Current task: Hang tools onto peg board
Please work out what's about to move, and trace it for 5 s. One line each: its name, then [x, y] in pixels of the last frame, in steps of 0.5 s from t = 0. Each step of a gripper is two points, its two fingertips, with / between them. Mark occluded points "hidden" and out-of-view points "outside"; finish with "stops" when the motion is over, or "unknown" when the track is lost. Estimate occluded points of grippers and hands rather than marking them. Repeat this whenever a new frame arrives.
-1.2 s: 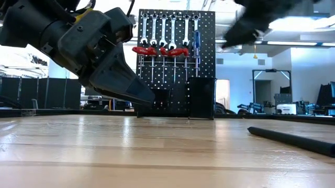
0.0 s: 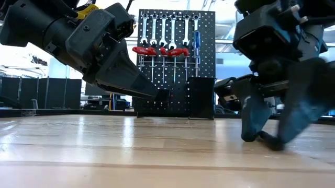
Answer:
black pen: [269, 140] [228, 127] [215, 15] [209, 6] [197, 23] [188, 32] [194, 30] [209, 27] hidden hidden hidden
left gripper: [156, 99]/[158, 94] [156, 99]/[158, 94] [172, 53]/[174, 48] [212, 3]/[208, 1] [205, 17]/[199, 15] [199, 29]/[195, 25] [181, 47]/[183, 42] [154, 68]/[156, 65] [147, 73]/[150, 70] [122, 61]/[125, 58] [113, 34]/[114, 30]
right gripper: [248, 139]/[277, 147] [195, 128]/[205, 132] [206, 17]/[214, 13] [203, 5]/[210, 2] [195, 9]/[202, 7] [189, 11]/[196, 10] [197, 8]/[204, 7] [210, 18]/[216, 12] [205, 54]/[208, 31] [228, 45]/[231, 33] [254, 26]/[259, 19]

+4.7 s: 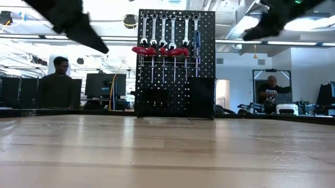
left gripper: [106, 53]/[108, 50] [118, 21]/[118, 17] [91, 25]/[91, 22] [90, 40]/[90, 37] [90, 41]/[90, 38] [91, 47]/[92, 44] [91, 47]/[92, 44] [90, 44]/[91, 42] [90, 43]/[91, 41] [87, 43]/[88, 39] [86, 43]/[87, 39]
right gripper: [243, 39]/[246, 32] [262, 18]/[267, 11] [276, 17]/[279, 14] [276, 21]/[278, 18] [280, 31]/[282, 29] [263, 48]/[264, 45] [262, 52]/[263, 49] [266, 41]/[267, 39] [266, 41]/[268, 38] [268, 40]/[270, 37] [269, 40]/[271, 37]

